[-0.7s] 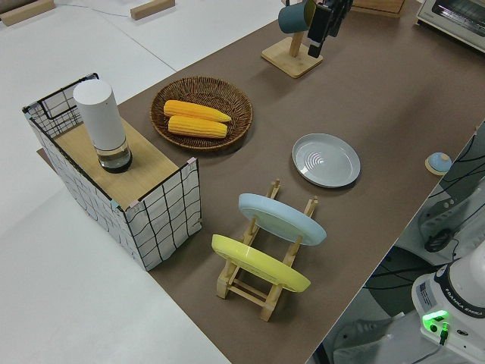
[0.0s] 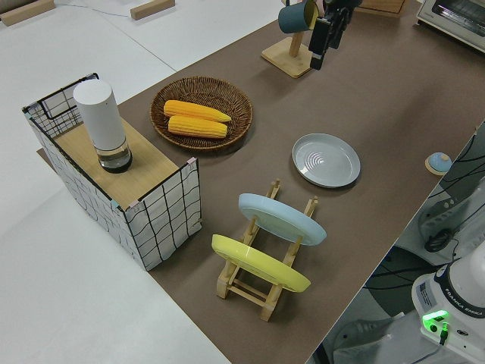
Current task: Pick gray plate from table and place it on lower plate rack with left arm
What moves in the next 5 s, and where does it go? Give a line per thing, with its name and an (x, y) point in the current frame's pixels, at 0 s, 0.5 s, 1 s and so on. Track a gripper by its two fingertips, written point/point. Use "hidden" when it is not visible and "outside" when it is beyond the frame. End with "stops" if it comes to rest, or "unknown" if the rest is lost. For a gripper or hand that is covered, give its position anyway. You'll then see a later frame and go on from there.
gray plate: (326, 161) (326, 161) (326, 161) (326, 161) (326, 161) (324, 158) (323, 155) (316, 153) (309, 151) (302, 149) (302, 162)
black robot gripper: (315, 69)/(333, 48) (312, 106)/(329, 85) (308, 143)/(324, 123) (307, 162)/(322, 143) (306, 181)/(319, 163) (307, 180)/(315, 169) (308, 175)/(311, 171) (304, 166)/(306, 162) (300, 157)/(302, 152) (296, 148)/(298, 144) (299, 156)/(301, 151)

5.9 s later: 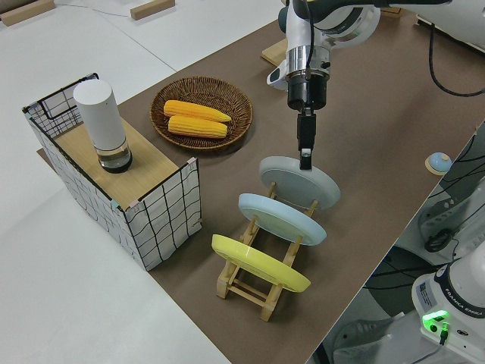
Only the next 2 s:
black robot gripper: (305, 169)/(306, 163) (308, 167)/(312, 153) (313, 133)/(319, 120) (317, 96)/(327, 84) (320, 66)/(339, 50)

